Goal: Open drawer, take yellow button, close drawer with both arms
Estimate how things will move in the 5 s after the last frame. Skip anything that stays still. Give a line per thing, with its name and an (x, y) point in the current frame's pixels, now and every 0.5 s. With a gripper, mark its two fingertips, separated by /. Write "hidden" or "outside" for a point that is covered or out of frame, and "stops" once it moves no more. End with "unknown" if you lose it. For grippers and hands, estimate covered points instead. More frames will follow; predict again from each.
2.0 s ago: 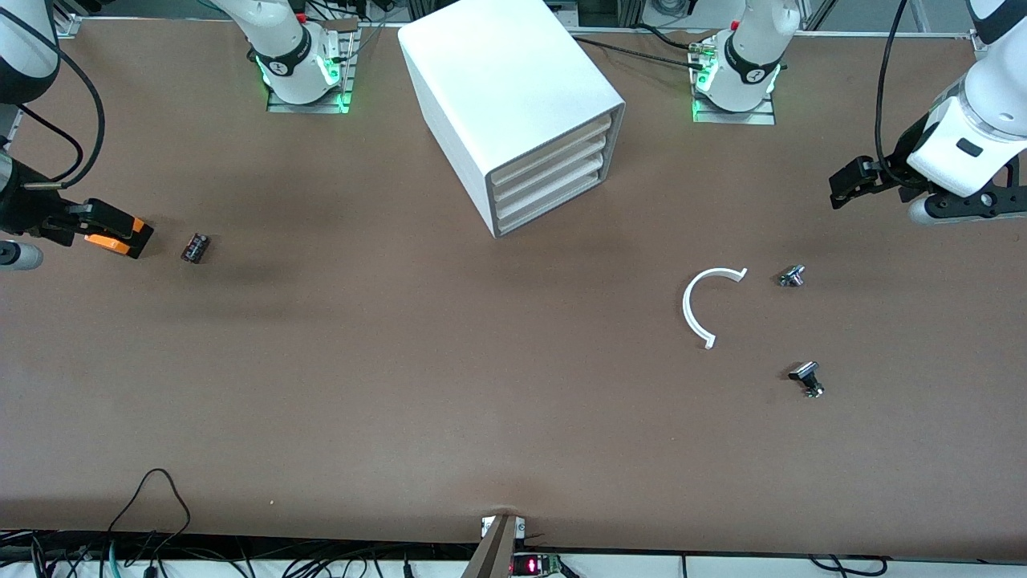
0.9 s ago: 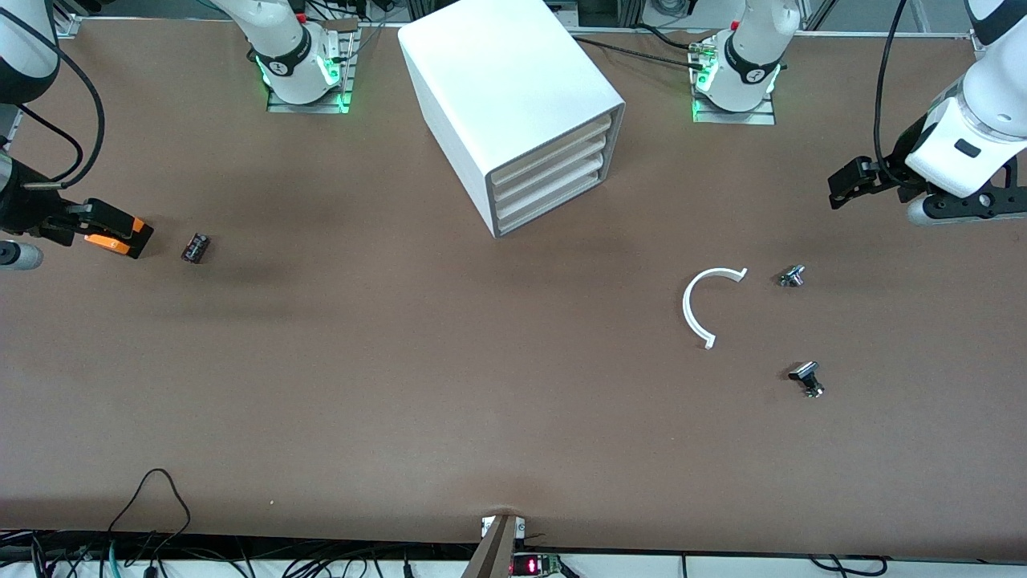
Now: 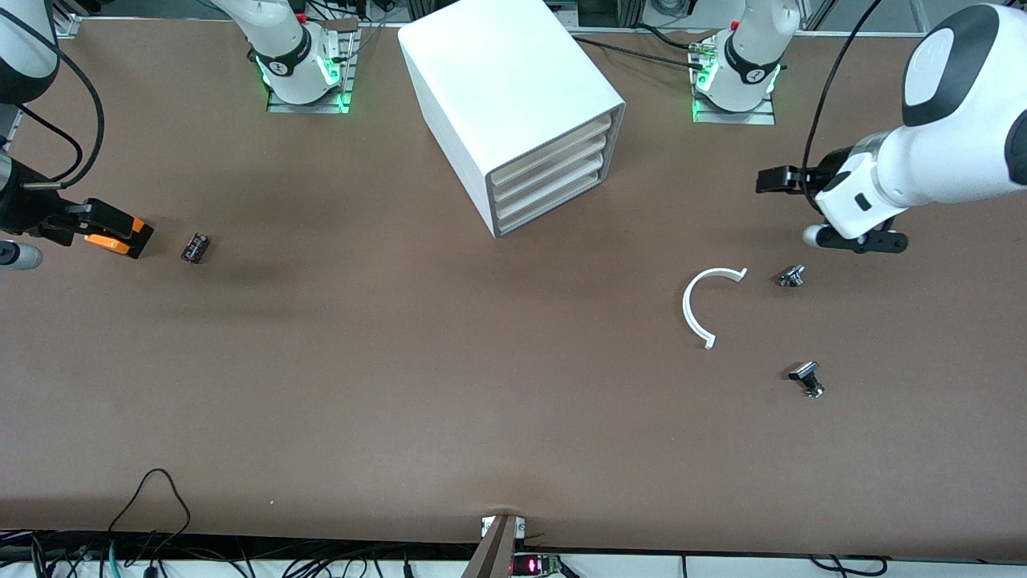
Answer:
white top drawer: (520, 93) (520, 93) (520, 93) (520, 93) (520, 93) (536, 120) (560, 162) (572, 182) stops
robot's left gripper: (757, 185)/(808, 190) (657, 158)/(695, 167) (595, 142)/(627, 153) (569, 134)/(598, 148) (570, 134)/(581, 140) (598, 175)/(606, 179) (616, 203)/(625, 207) (626, 245)/(656, 255) (698, 280)/(731, 288) (821, 224)/(873, 239) (874, 197)/(941, 203)
robot's right gripper: (73, 240)/(134, 242) (74, 240)/(135, 242) (73, 241)/(134, 242) (72, 241)/(133, 242) (72, 240)/(133, 242) (74, 241)/(135, 242) (78, 242)/(139, 243) (120, 254)/(180, 250) (247, 262)/(302, 245) (410, 234)/(456, 201) (510, 218)/(542, 178)

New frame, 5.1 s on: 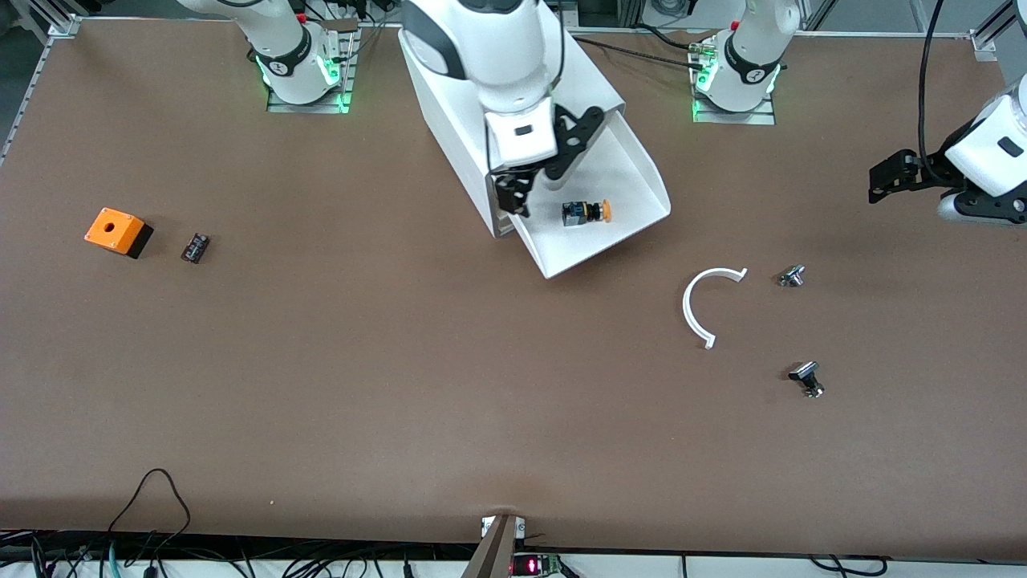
yellow push button with black body: (586, 212) (586, 212) (586, 212) (586, 212) (586, 212) (586, 213) (586, 213) (574, 219) (544, 233) (464, 283) (365, 320)
robot's left gripper: (872, 198)/(939, 204) (869, 200)/(935, 206) (872, 200)/(938, 205) (872, 200)/(938, 205) (873, 201)/(939, 205) (877, 201)/(943, 205) (877, 201)/(943, 205) (877, 201)/(943, 205) (869, 207)/(933, 212) (847, 224)/(908, 231) (782, 249)/(834, 246)
robot's right gripper: (523, 216)/(554, 176) (570, 223)/(590, 181) (568, 235)/(582, 192) (566, 239)/(574, 196) (565, 237)/(571, 194) (569, 230)/(572, 199) (568, 227)/(569, 211) (572, 224)/(573, 210) (562, 218)/(567, 203) (428, 288)/(443, 275) (348, 308)/(365, 301)

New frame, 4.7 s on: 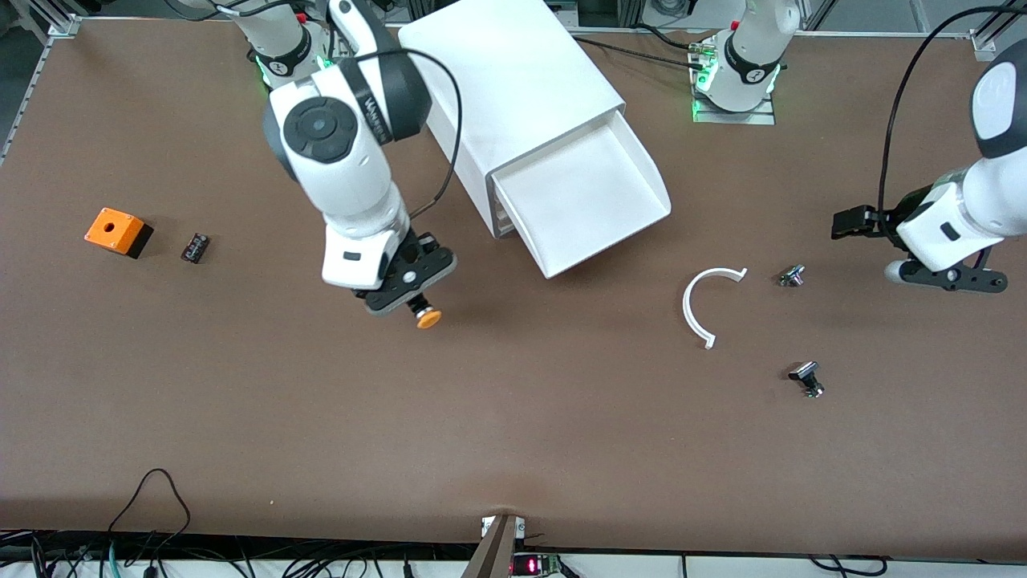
white top drawer: (575, 188) (575, 188) (575, 188) (554, 153) (529, 110) (521, 96) stops
yellow push button with black body: (422, 310) (334, 325) (281, 321) (253, 308) (254, 299) stops
robot's left gripper: (835, 233)/(893, 240) (728, 262)/(777, 254) (638, 273)/(678, 256) (588, 228)/(629, 213) (556, 176)/(598, 165) (553, 171)/(595, 161) (638, 255)/(677, 241) (760, 253)/(807, 244) (841, 203)/(903, 190) (864, 200)/(927, 191) (857, 195)/(919, 186)
robot's right gripper: (400, 299)/(417, 289) (316, 313)/(334, 308) (261, 319)/(278, 316) (244, 295)/(260, 294) (244, 287)/(262, 286) (216, 288)/(259, 285) (194, 291)/(243, 287) (194, 295)/(249, 289) (168, 277)/(227, 274) (106, 275)/(170, 280) (47, 252)/(111, 261)

